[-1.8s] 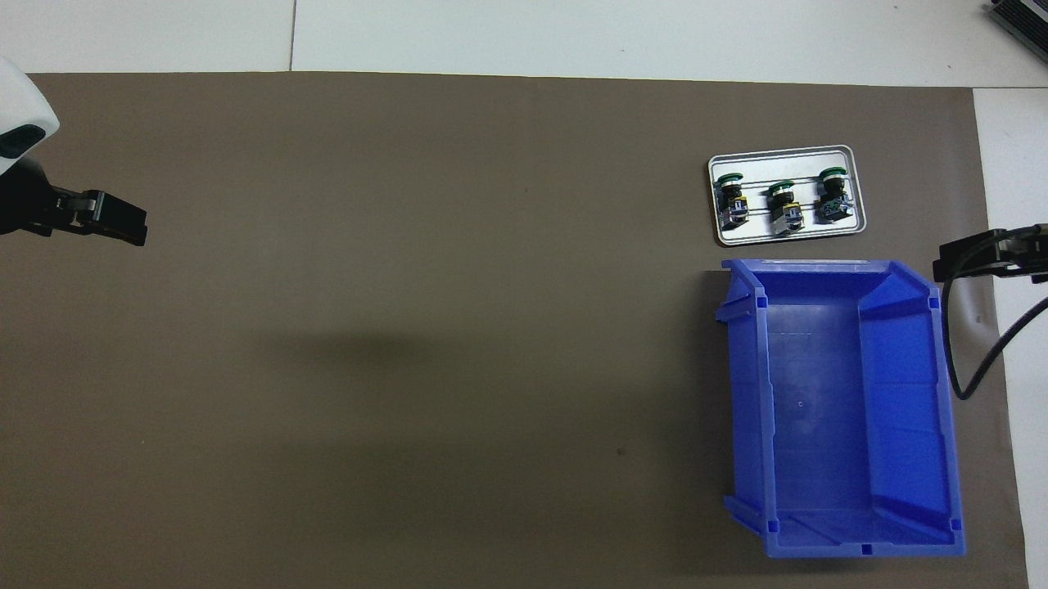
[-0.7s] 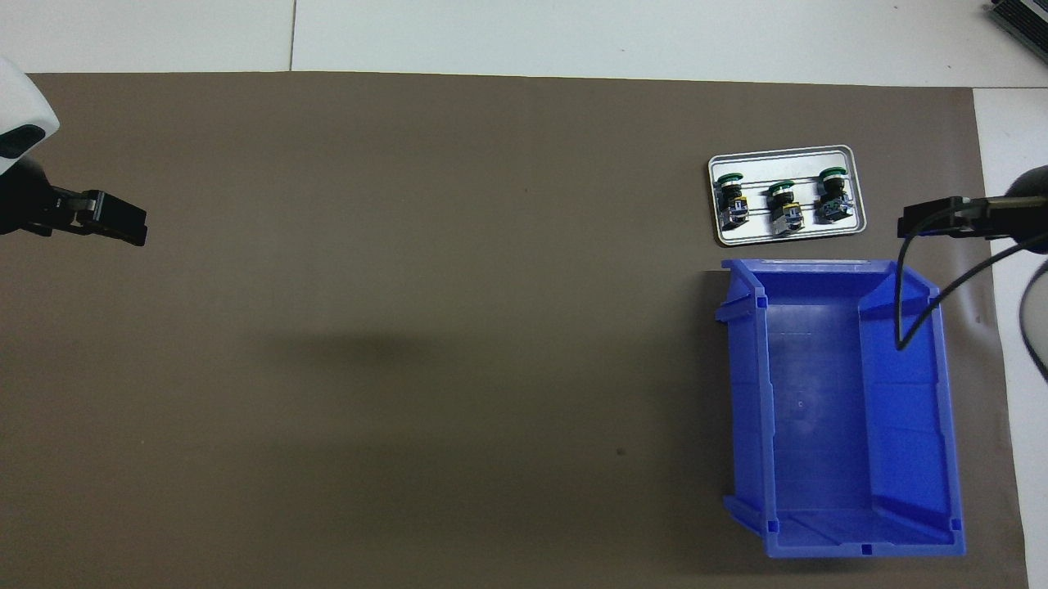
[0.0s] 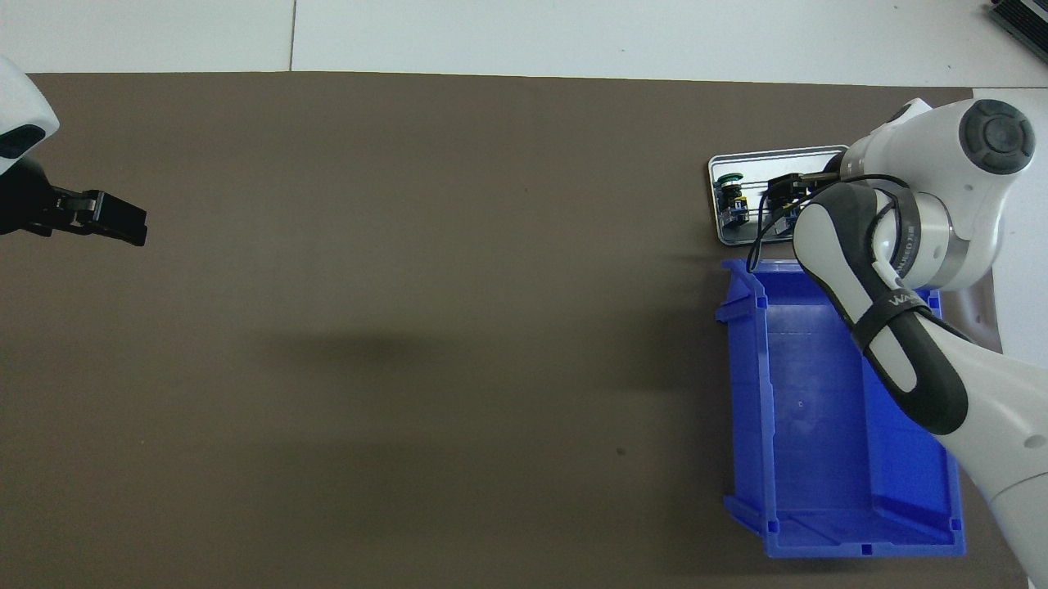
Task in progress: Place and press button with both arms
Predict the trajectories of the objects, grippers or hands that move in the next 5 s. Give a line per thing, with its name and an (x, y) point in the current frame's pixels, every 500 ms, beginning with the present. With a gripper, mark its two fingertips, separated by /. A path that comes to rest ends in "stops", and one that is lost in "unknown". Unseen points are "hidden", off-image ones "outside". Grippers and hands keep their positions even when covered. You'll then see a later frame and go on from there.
green push button: (784, 206) (784, 206) (791, 194) (799, 153) (660, 165) hidden hidden (437, 322) hidden (437, 322) (437, 322)
robot's left gripper: (134, 233)/(45, 225) (134, 233)/(45, 225) (134, 233)/(45, 225) (134, 233)/(45, 225) (134, 233)/(45, 225) (134, 233)/(45, 225) (134, 233)/(45, 225) (134, 233)/(45, 225) (135, 233)/(46, 225) (148, 232)/(60, 222) (249, 251)/(182, 214)
robot's right gripper: (834, 192)/(776, 195) (810, 203)/(764, 205) (798, 201)/(779, 202) (819, 152)/(798, 144) (674, 173)/(663, 152) (491, 275)/(489, 252) (447, 302)/(445, 282) (437, 336)/(436, 316) (443, 332)/(439, 303) (497, 300)/(480, 236) (686, 236)/(638, 185)

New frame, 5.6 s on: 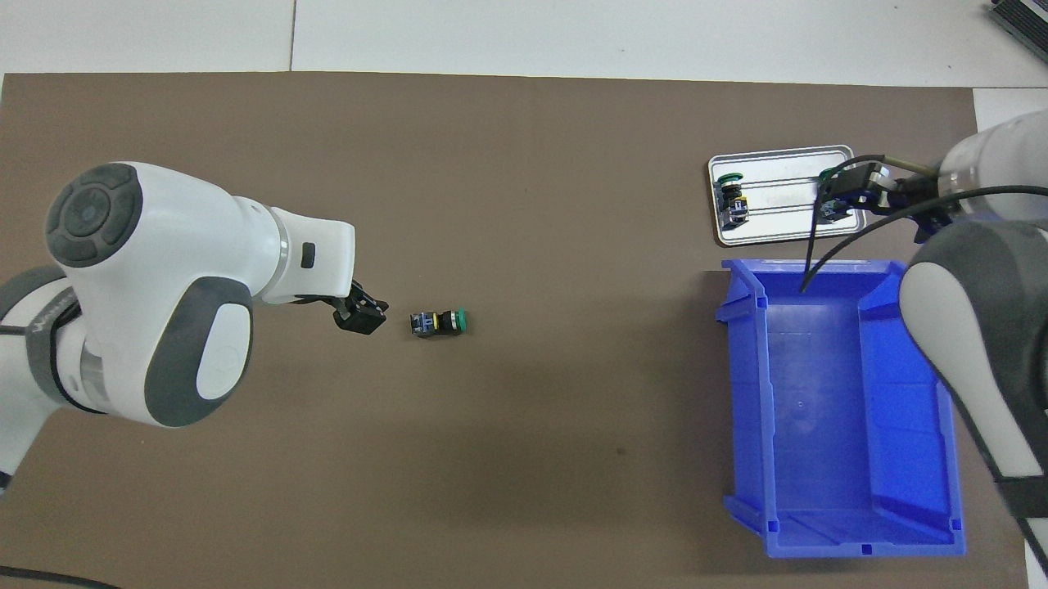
green push button: (437, 322) (437, 322) (437, 322) hidden hidden hidden hidden hidden hidden hidden (377, 267)
robot's left gripper: (379, 304)/(338, 252) (415, 332)/(386, 275) (439, 331)/(414, 279) (460, 339)/(438, 287) (465, 349)/(444, 297) (463, 353)/(443, 304) (461, 346)/(446, 310) (457, 336)/(446, 310) (448, 322)/(440, 304) (442, 319)/(434, 301) (402, 279)/(393, 260)
robot's right gripper: (917, 232)/(842, 205) outside/(968, 243) outside/(1007, 248) outside/(976, 258) (1016, 270)/(923, 266) (1003, 273)/(911, 267) (999, 275)/(908, 269) stops

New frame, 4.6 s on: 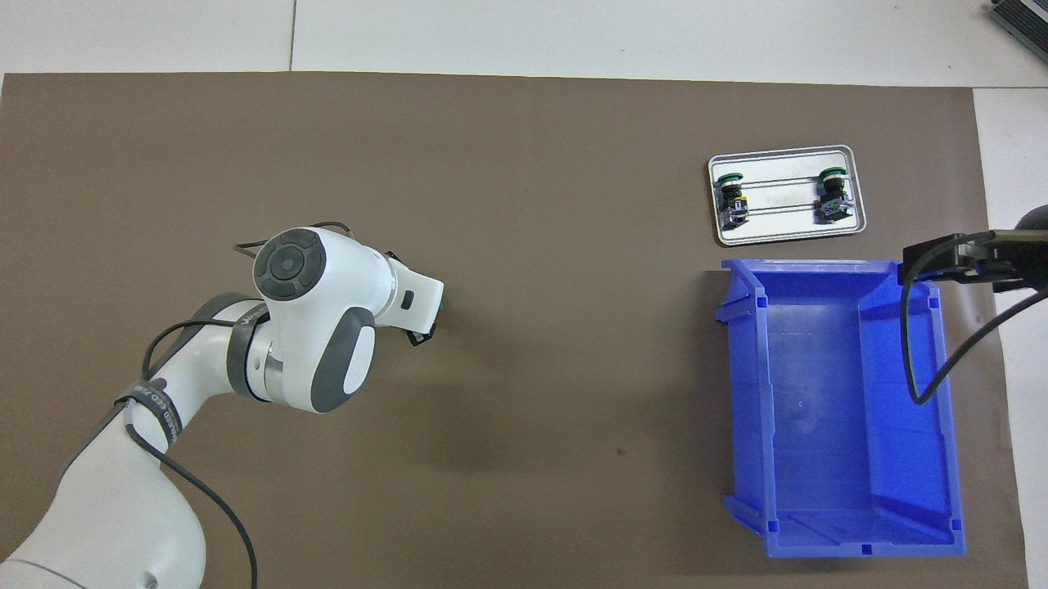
green push button: hidden (377, 267) (303, 268) (283, 287) (289, 302) (316, 304) (343, 306) (360, 300) (377, 294) (389, 300) (397, 319)
robot's left gripper: (432, 310)/(423, 293) (387, 271)/(378, 252) (313, 272)/(307, 254) (265, 289)/(262, 270) (301, 311)/(298, 291) (332, 313)/(327, 293) (354, 312)/(348, 293) (380, 284)/(370, 266) (389, 288)/(380, 271) (397, 302)/(389, 283) (407, 324)/(400, 304)

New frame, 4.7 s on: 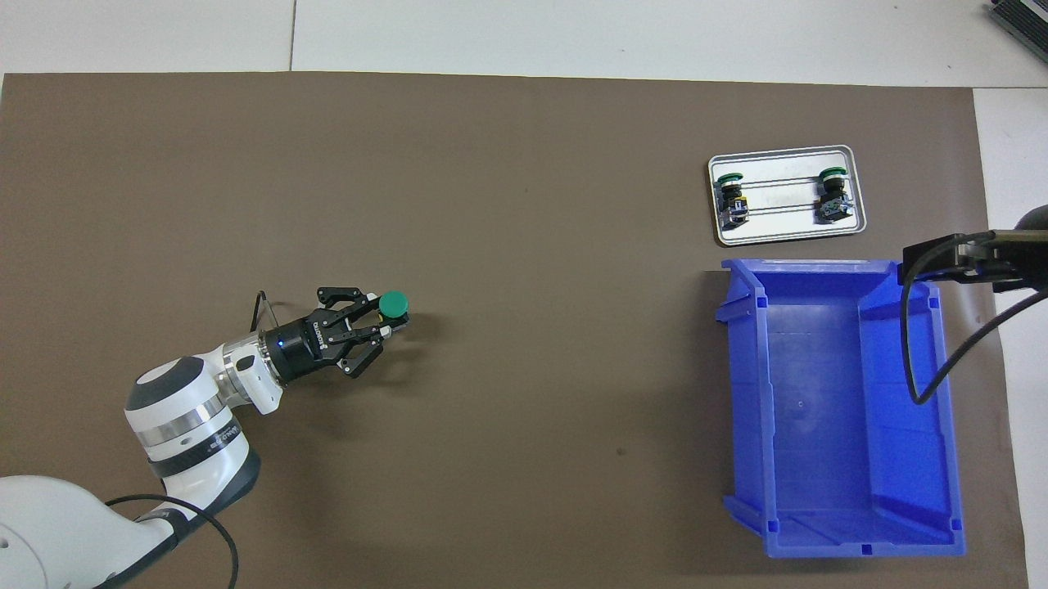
green push button: (393, 309) (399, 325) (402, 329) (406, 339) (408, 349) (406, 350) stops
robot's left gripper: (402, 312)/(394, 293) (408, 329)/(401, 309) (409, 331)/(402, 312) (413, 343)/(406, 323) (416, 352)/(409, 333) (414, 354)/(408, 334) (413, 354)/(407, 334) (409, 369)/(402, 343) (407, 373)/(398, 340) (374, 364)/(367, 331) (327, 336)/(326, 306)

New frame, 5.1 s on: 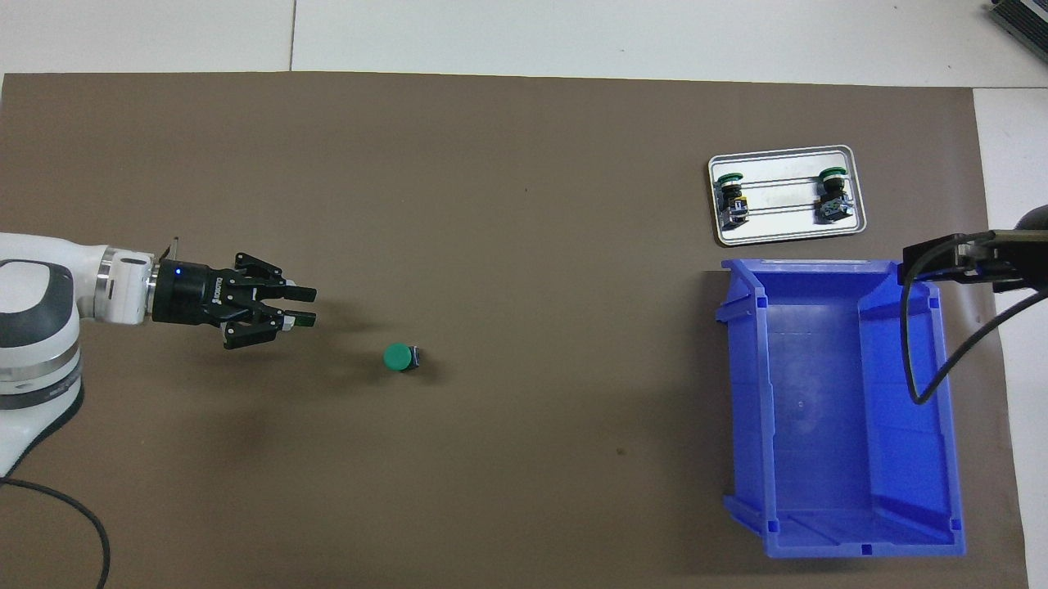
robot's left gripper: (312, 317)/(313, 294) (333, 329)/(323, 313) (384, 327)/(383, 327) (389, 344)/(389, 343) (390, 349)/(389, 349) (398, 357)/(397, 357) (397, 357)/(396, 356) (399, 356)/(398, 355) (397, 324)/(397, 324) (309, 286)/(308, 285) (210, 242)/(157, 232)
robot's right gripper: (995, 281)/(905, 274) (995, 281)/(905, 274) (995, 281)/(905, 274) (995, 281)/(905, 274) (995, 281)/(905, 274) (995, 281)/(905, 274) (995, 281)/(905, 274) (1011, 277)/(921, 268) (1008, 279)/(918, 271) (898, 282)/(812, 279) (655, 310)/(579, 296)

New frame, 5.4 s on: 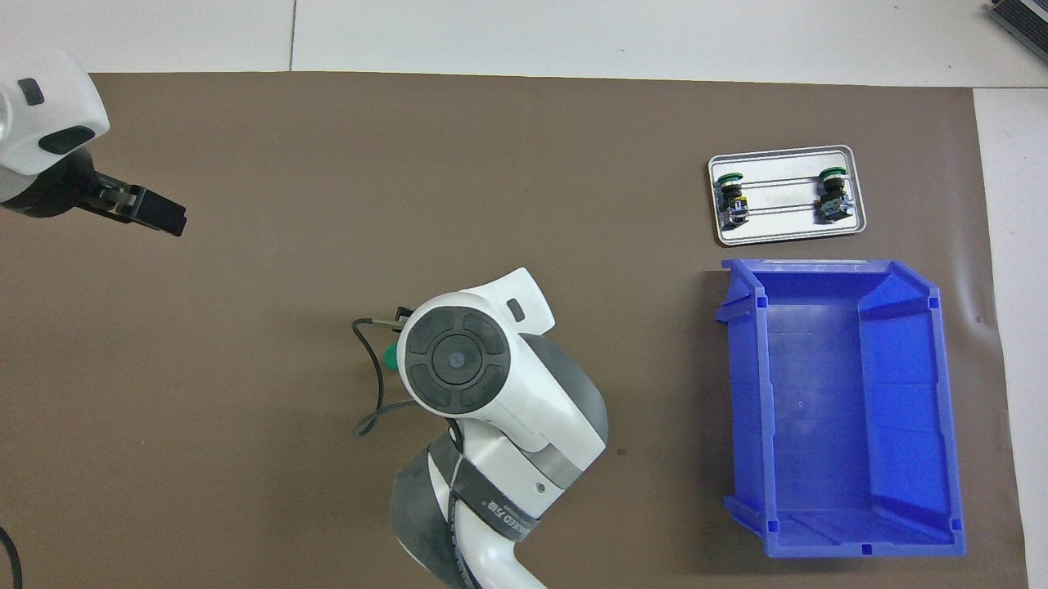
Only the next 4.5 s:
green push button: (401, 357) hidden hidden hidden hidden hidden (673, 235) (837, 286) (829, 338) (822, 349)
robot's left gripper: (174, 222)/(92, 200) (212, 220)/(129, 205) (209, 233)/(128, 220) (196, 239)/(115, 229) (194, 249)/(113, 240) (203, 250)/(123, 244) (207, 249)/(127, 244) (210, 253)/(131, 247) (201, 251)/(121, 247) (186, 249)/(106, 246)
robot's right gripper: (496, 339)/(430, 321) (430, 352)/(368, 342) (428, 355)/(368, 346) (424, 360)/(380, 353) (417, 353)/(393, 350) (470, 296)/(444, 290) (728, 220)/(698, 216) (864, 285)/(838, 284) (826, 337)/(802, 337) (829, 349)/(795, 349)

